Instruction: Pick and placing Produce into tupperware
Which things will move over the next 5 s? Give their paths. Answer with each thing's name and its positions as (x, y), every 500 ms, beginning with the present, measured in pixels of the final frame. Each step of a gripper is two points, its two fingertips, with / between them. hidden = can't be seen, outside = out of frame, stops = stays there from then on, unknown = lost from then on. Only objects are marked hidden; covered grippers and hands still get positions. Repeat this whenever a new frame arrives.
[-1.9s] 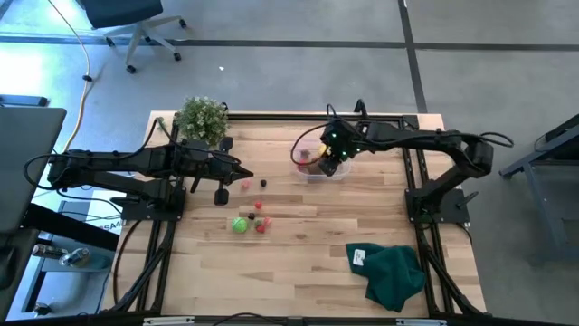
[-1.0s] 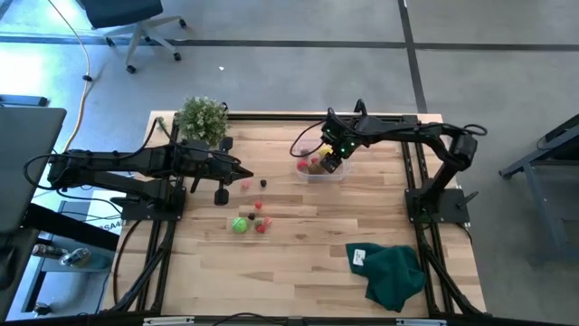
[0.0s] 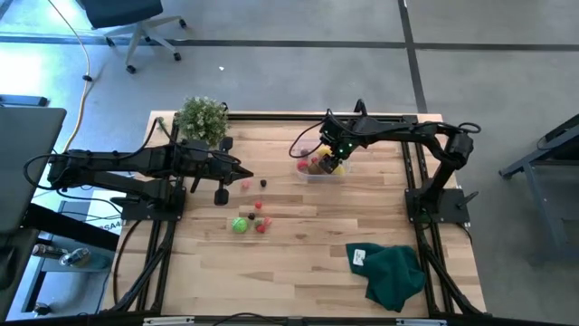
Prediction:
clear plastic tupperware: (323, 159) (323, 159) (323, 159) (323, 159) (323, 159) (323, 159) (323, 159) (323, 159) (323, 159) (322, 162) (318, 173)
robot's right gripper: (327, 164)/(334, 157) (316, 159)/(323, 151) (301, 166)/(304, 155) (299, 187)/(300, 178) (286, 196)/(287, 187) (300, 185)/(302, 176) (319, 157)/(325, 151) (313, 172)/(317, 168) (313, 171)/(316, 167) (312, 175)/(316, 171) (309, 187)/(312, 183)

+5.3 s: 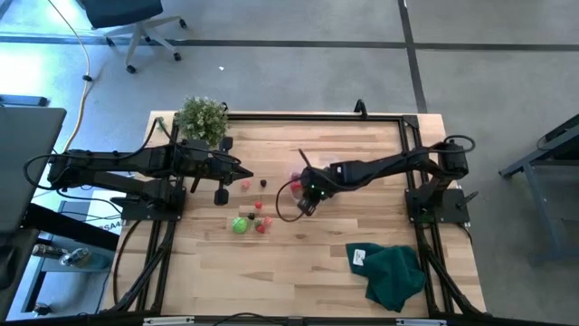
robot's right gripper: (303, 197)/(307, 193) (298, 205)/(301, 200) (294, 210)/(297, 205) (302, 186)/(305, 180) (359, 149)/(362, 142) (366, 156)/(367, 151) (364, 167)/(364, 164) (363, 166)/(363, 165) (365, 172)/(366, 171) (371, 171)/(371, 170) (371, 171)/(371, 170)

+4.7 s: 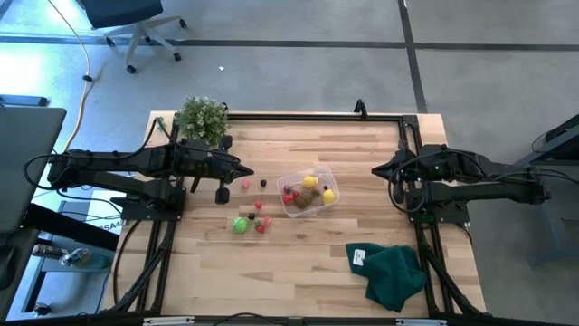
robot's left gripper: (254, 173)/(254, 173) (255, 171)/(255, 171) (256, 173)/(256, 173) (223, 153)/(223, 154) (240, 170)/(240, 170) (235, 174)/(236, 179) (241, 176)/(245, 185) (242, 175)/(247, 184) (244, 179)/(249, 189) stops

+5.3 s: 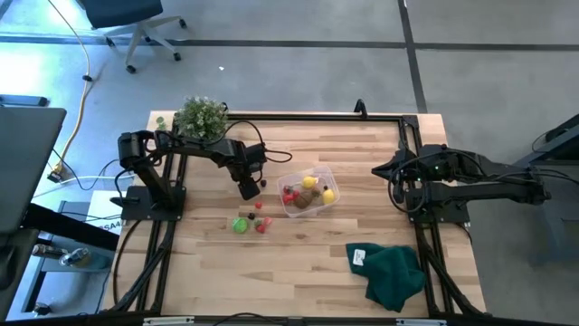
robot's left gripper: (246, 181)/(248, 186) (251, 179)/(253, 184) (279, 166)/(279, 172) (293, 166)/(291, 173) (306, 184)/(303, 190) (301, 188)/(299, 195) (299, 188)/(297, 194) (298, 188)/(296, 195) (298, 190)/(296, 196) (300, 189)/(298, 195) (302, 187)/(300, 193)

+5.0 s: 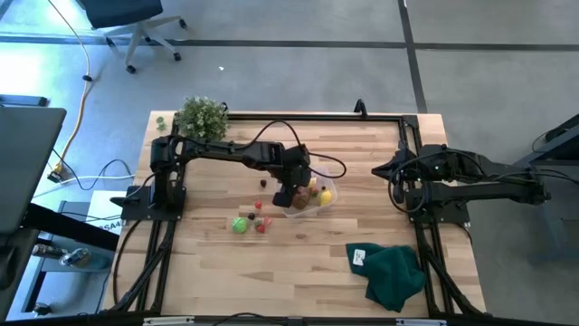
robot's left gripper: (302, 187)/(300, 193) (301, 187)/(297, 199) (292, 181)/(289, 190) (277, 169)/(275, 176) (267, 171)/(265, 178) (259, 175)/(258, 182) (260, 180)/(260, 187) (262, 179)/(261, 186) stops

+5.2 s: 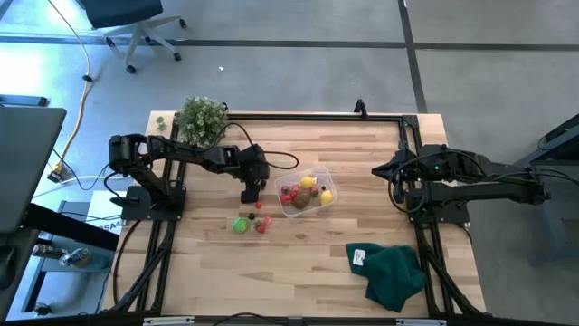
robot's left gripper: (265, 179)/(264, 189) (264, 183)/(263, 193) (266, 181)/(266, 191) (265, 181)/(265, 190) (266, 183)/(266, 189) (266, 183)/(266, 190) (266, 184)/(266, 191) (274, 181)/(274, 188) (272, 176)/(272, 183) (287, 168)/(286, 175) (295, 185)/(293, 192)

